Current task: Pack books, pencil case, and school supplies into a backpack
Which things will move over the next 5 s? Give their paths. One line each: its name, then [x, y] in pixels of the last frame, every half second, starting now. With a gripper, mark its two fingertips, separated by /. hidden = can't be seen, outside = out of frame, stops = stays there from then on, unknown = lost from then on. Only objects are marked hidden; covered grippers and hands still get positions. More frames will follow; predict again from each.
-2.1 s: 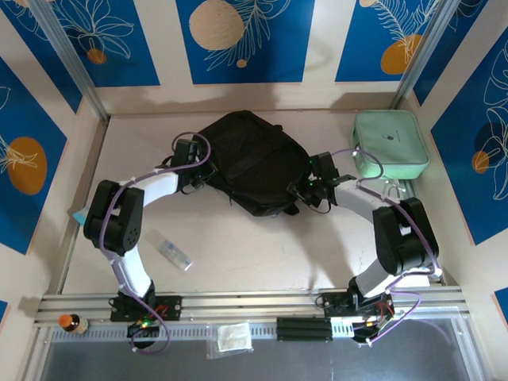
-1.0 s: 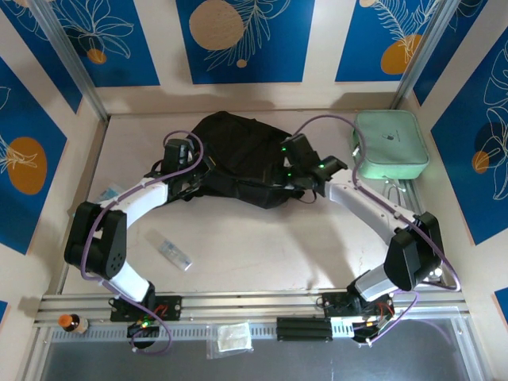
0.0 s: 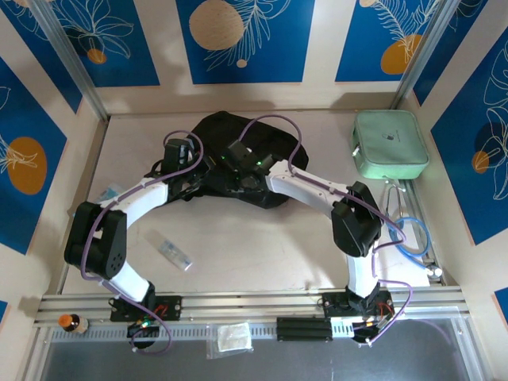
black backpack: [245, 160] [247, 161] [248, 161] [250, 161] [252, 159] [248, 157] [236, 155] [232, 154] [232, 153] [232, 153] [238, 152]
left gripper: [206, 175]/[205, 177] [207, 175]/[205, 177] [208, 175]/[206, 177] [210, 173]/[208, 175] [212, 170]/[210, 172] [211, 169]/[207, 174] [208, 168]/[199, 181] [208, 175]/[199, 186] [207, 180]/[204, 183] [207, 181]/[205, 183] [211, 178]/[209, 180]
right gripper: [227, 184]/[229, 190] [243, 191]/[244, 195] [259, 197]/[260, 200] [274, 198]/[275, 201] [284, 195]/[285, 197] [274, 189]/[275, 192] [241, 180]/[242, 186] [229, 184]/[231, 189] [239, 191]/[240, 195] [257, 191]/[258, 194] [266, 196]/[267, 199]

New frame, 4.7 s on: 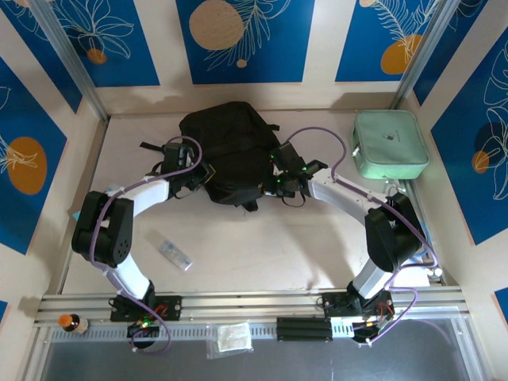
black backpack: [233, 152] [241, 152] [248, 157] [247, 156] [246, 156] [246, 156] [247, 156] [245, 156] [243, 156] [248, 163] [256, 175]
left gripper: [207, 181]/[206, 183] [214, 176]/[212, 178] [202, 164]/[198, 170] [202, 176]/[191, 188] [198, 186]/[194, 191] [196, 188]/[195, 190] [197, 189]/[195, 191] [202, 193]/[201, 194] [209, 197]/[208, 198] [222, 210]/[221, 211] [243, 220]/[242, 222]
right gripper: [264, 190]/[265, 194] [268, 199]/[268, 202] [234, 202]/[235, 206] [223, 199]/[224, 202] [229, 201]/[230, 204] [254, 199]/[254, 202] [268, 186]/[268, 188] [273, 177]/[274, 179] [277, 170]/[278, 172] [283, 162]/[284, 164] [277, 168]/[278, 171]

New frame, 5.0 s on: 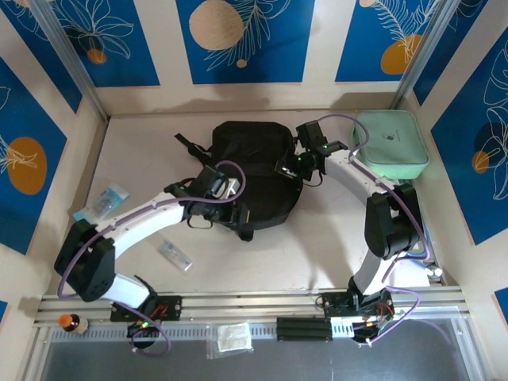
black backpack: [256, 175] [254, 178] [250, 190] [252, 192] [252, 192] [252, 192] [253, 192] [253, 189] [252, 184] stops
left gripper: [243, 220]/[242, 222] [250, 194]/[250, 201] [250, 208]/[249, 213] [270, 173]/[267, 180] [278, 175]/[273, 180] [277, 181]/[273, 184] [271, 181]/[268, 181] [254, 176]/[252, 177] [221, 174]/[219, 176] [190, 187]/[188, 194] [175, 244]/[154, 257]
right gripper: [277, 168]/[278, 171] [264, 191]/[266, 194] [273, 206]/[275, 210] [291, 176]/[293, 181] [298, 175]/[302, 182] [296, 177]/[301, 184] [295, 181]/[299, 187] [296, 180]/[298, 182] [295, 168]/[296, 171] [283, 156]/[284, 161] [274, 165]/[275, 171]

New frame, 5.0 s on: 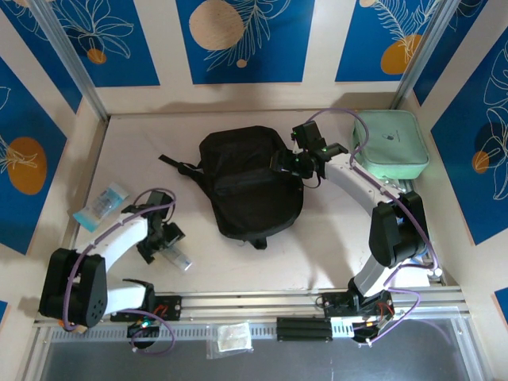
black backpack: [251, 183] [251, 183] [251, 183] [251, 183] [251, 183] [251, 183] [258, 182] [261, 181] [261, 181] [262, 180] [266, 177]
clear plastic case: [169, 250] [170, 253] [189, 206] [210, 177] [219, 178] [254, 173] [266, 162] [270, 163] [270, 179] [284, 187] [293, 175]
left gripper: [175, 244]/[154, 257] [170, 250]/[160, 258] [184, 200]/[175, 210] [206, 171]/[198, 183] [214, 174]/[206, 186] [223, 171]/[204, 187] [259, 192]/[253, 200] [265, 192]/[264, 196] [247, 173]/[246, 178] [256, 172]/[254, 177] [260, 183]/[258, 186]
right gripper: [274, 165]/[275, 171] [271, 167]/[273, 172] [256, 175]/[257, 183] [233, 177]/[241, 190] [226, 180]/[230, 191] [256, 175]/[259, 185] [267, 166]/[271, 174] [269, 165]/[273, 173] [267, 176]/[272, 187] [280, 185]/[286, 195] [289, 175]/[295, 185]

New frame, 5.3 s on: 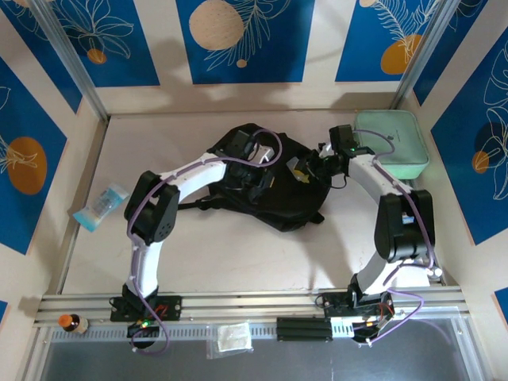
clear plastic case: [298, 169] [293, 173] [287, 178] [288, 184] [290, 186] [288, 185] [289, 186] [286, 185] [279, 183] hidden hidden
right gripper: [296, 170]/[301, 179] [290, 174]/[295, 183] [284, 178]/[289, 187] [287, 185]/[291, 194] [289, 188]/[294, 196] [288, 187]/[292, 195] [288, 188]/[293, 197] [286, 187]/[290, 196] [279, 184]/[283, 192] [274, 180]/[279, 189] [271, 178]/[275, 185]

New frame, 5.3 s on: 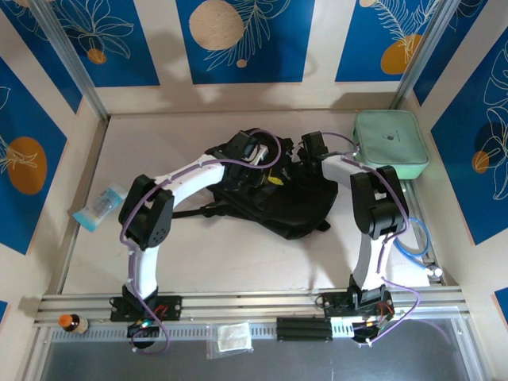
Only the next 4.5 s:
black backpack: [271, 184] [271, 184] [271, 184] [271, 184] [271, 184] [271, 184] [273, 184] [275, 183] [268, 178] [258, 172]
left gripper: [258, 185]/[256, 187] [256, 178]/[254, 184] [223, 175]/[222, 179] [217, 176]/[215, 180] [231, 181]/[225, 189] [245, 186]/[234, 197] [250, 191]/[238, 201] [248, 195]/[239, 202] [236, 177]/[230, 182] [220, 153]/[218, 157]
right gripper: [269, 176]/[272, 183] [276, 170]/[280, 180] [251, 181]/[252, 187] [248, 193]/[250, 196] [252, 191]/[254, 193] [257, 189]/[258, 191] [265, 180]/[266, 182] [276, 166]/[277, 168] [279, 152]/[280, 155] [280, 139]/[281, 143]

